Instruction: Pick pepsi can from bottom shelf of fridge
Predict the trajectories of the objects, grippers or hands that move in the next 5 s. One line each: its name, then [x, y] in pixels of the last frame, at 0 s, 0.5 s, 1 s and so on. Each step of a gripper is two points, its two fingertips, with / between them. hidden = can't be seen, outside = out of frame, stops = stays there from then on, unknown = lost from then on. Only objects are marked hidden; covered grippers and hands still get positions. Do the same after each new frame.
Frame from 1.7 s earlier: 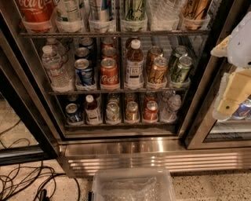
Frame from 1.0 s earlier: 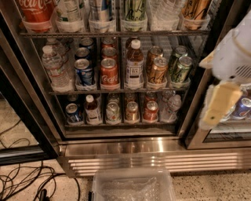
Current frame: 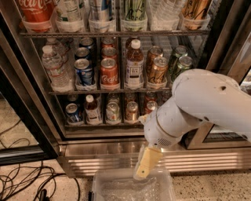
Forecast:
robot gripper: [140, 119]/[138, 178] [132, 122]/[129, 179] [125, 126]/[121, 181] [117, 122]/[110, 172] [113, 119]/[103, 164] [111, 119]/[100, 164] [99, 124]/[86, 169] [88, 129]/[71, 172] [86, 126]/[65, 168] [85, 127]/[63, 167] [84, 127]/[61, 166]

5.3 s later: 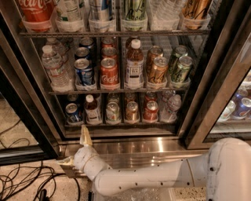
robot gripper: [84, 126]/[57, 163] [85, 124]/[53, 157] [86, 126]/[51, 154] [87, 127]/[50, 153] [87, 127]/[50, 152] [86, 124]/[52, 144] [82, 122]/[57, 135] [81, 120]/[59, 132] [81, 119]/[60, 130] [80, 119]/[59, 129] [79, 118]/[60, 126]

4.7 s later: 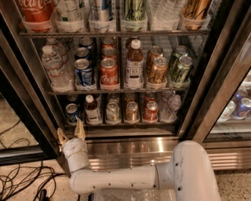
robot gripper: [79, 119]/[59, 128] [79, 117]/[60, 125] [80, 115]/[61, 122] [81, 113]/[62, 120] [82, 112]/[64, 119] [83, 109]/[64, 116] [82, 108]/[63, 115] [80, 109]/[64, 115] [80, 109]/[64, 115] [79, 108]/[63, 115] [78, 108]/[62, 114]

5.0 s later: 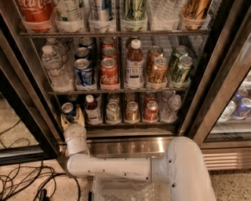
blue pepsi can: [70, 112] [73, 116] [77, 119] [81, 122] [86, 124] [94, 123] [108, 117] [116, 113] [120, 113] [122, 116] [119, 127]
blue pepsi can: [74, 103] [74, 107] [74, 111] [73, 113] stops
robot gripper: [78, 108]/[62, 114] [82, 111]/[65, 118] [85, 113]/[68, 122] [89, 116]/[71, 125] [94, 117]/[77, 129] [101, 116]/[85, 130] [115, 110]/[99, 124] [123, 107]/[107, 121] [127, 105]/[111, 121] [129, 106]/[114, 123] [125, 115]/[111, 135]

